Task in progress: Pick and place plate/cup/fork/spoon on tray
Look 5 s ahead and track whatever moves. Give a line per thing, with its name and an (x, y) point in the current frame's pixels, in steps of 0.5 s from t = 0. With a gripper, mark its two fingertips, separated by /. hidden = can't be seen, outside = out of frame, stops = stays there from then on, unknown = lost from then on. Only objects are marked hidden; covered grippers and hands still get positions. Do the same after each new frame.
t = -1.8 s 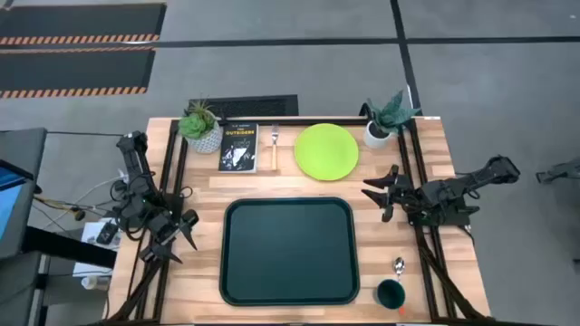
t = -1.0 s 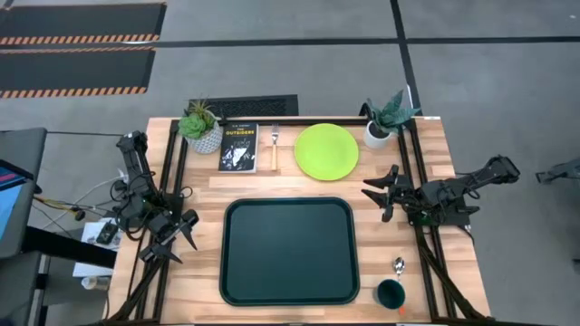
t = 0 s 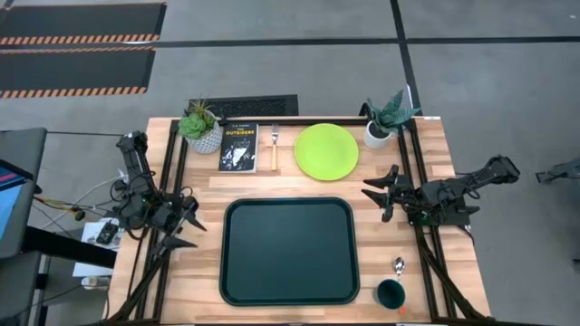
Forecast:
robot's left gripper: (206, 230)/(197, 244) (211, 203)/(209, 216) (212, 198)/(211, 209) (212, 191)/(212, 199) (212, 187)/(211, 193) (210, 183)/(207, 189) (192, 162)/(185, 168) (197, 158)/(197, 167) (211, 179)/(215, 186) (224, 183)/(232, 190) (235, 181)/(244, 189)
robot's right gripper: (361, 190)/(363, 181) (361, 190)/(363, 181) (361, 190)/(363, 181) (361, 190)/(363, 181) (361, 190)/(363, 181) (364, 177)/(365, 173) (391, 155)/(388, 148) (365, 169)/(370, 165) (350, 186)/(357, 180) (365, 232)/(372, 226) (393, 266)/(397, 259)

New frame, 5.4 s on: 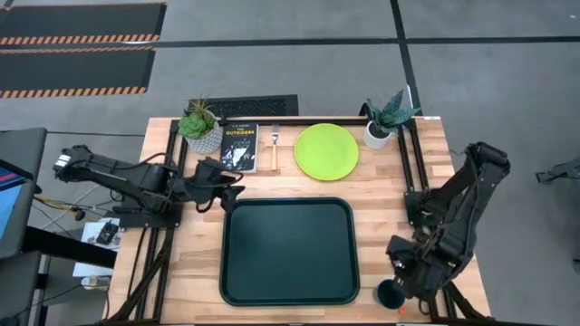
dark green cup: (389, 294) (389, 294) (389, 294) hidden hidden (384, 285) (383, 283) (383, 282) (383, 280) (382, 270) (353, 239)
robot's right gripper: (398, 276)/(403, 264) (396, 293)/(402, 276) (390, 286)/(394, 269) (387, 279)/(389, 269) (388, 272)/(388, 271) (387, 270)/(387, 268) (384, 271)/(385, 266) (379, 273)/(381, 267) (382, 269)/(383, 267) (384, 260)/(385, 259) (354, 230)/(354, 229)

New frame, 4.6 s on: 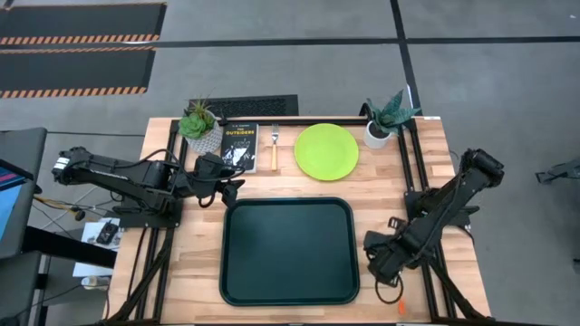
dark green cup: (382, 268) (346, 232) (309, 217) (285, 219) (276, 220) (276, 220) (276, 217) (276, 216) (276, 216) (271, 215) (263, 214)
robot's right gripper: (384, 255)/(384, 255) (343, 223)/(343, 222) (302, 206)/(302, 205) (274, 212)/(274, 212) (273, 215)/(273, 215) (274, 218)/(273, 213) (266, 217)/(265, 206) (297, 207)/(296, 197) (334, 210)/(334, 209) (310, 212)/(310, 212) (288, 220)/(288, 220)

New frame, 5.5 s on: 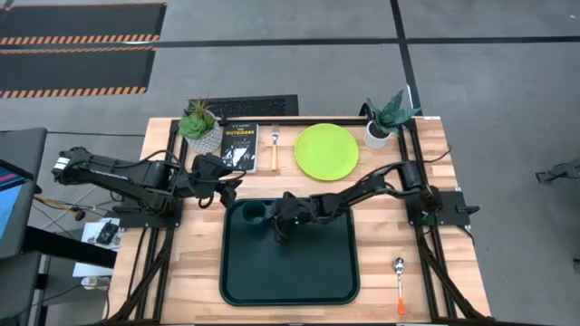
dark green cup: (255, 214) (247, 213) (243, 214) stops
orange-handled spoon: (400, 285) (400, 285) (400, 285) (400, 285) (400, 285) (400, 285) (400, 285) hidden hidden (399, 281) (398, 274)
robot's right gripper: (265, 223)/(266, 223) (257, 222)/(257, 221) (254, 219)/(254, 219) (275, 208)/(275, 207) (344, 189)/(347, 185) (384, 237)/(392, 231) (403, 275)/(416, 270) (396, 286)/(410, 283) (394, 287)/(406, 284) (398, 287)/(401, 286) (401, 278)/(401, 278)

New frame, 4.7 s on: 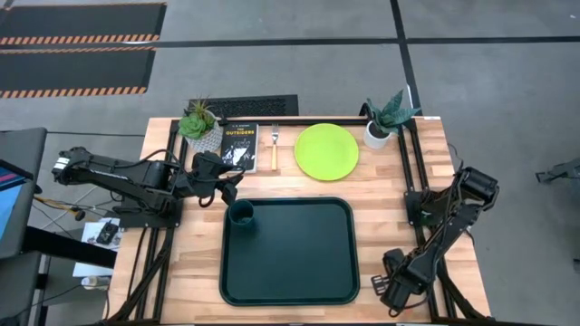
orange-handled spoon: (399, 281) (397, 269) (369, 253) (339, 238) (321, 250) (322, 254) (322, 256) stops
robot's right gripper: (400, 283)/(401, 283) (400, 271)/(400, 271) (373, 252)/(373, 252) (338, 237)/(338, 237) (317, 249)/(317, 249) (320, 253)/(320, 253) (320, 255)/(321, 255) (321, 261)/(321, 261) stops

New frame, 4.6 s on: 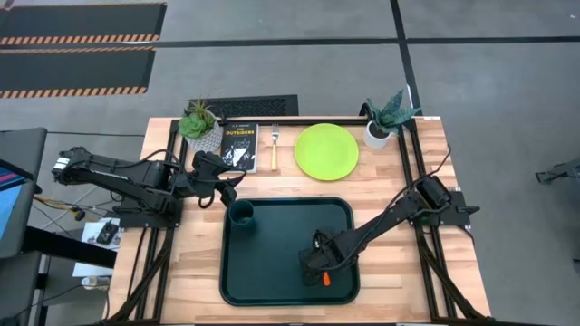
robot's right gripper: (320, 259)/(323, 259) (318, 260)/(322, 260) (311, 259)/(318, 257) (299, 238)/(304, 235) (305, 239)/(310, 236) (305, 237)/(311, 234) (301, 242)/(307, 239) (306, 241)/(312, 238) (305, 241)/(310, 239) (290, 232)/(295, 228) (279, 182)/(283, 179)

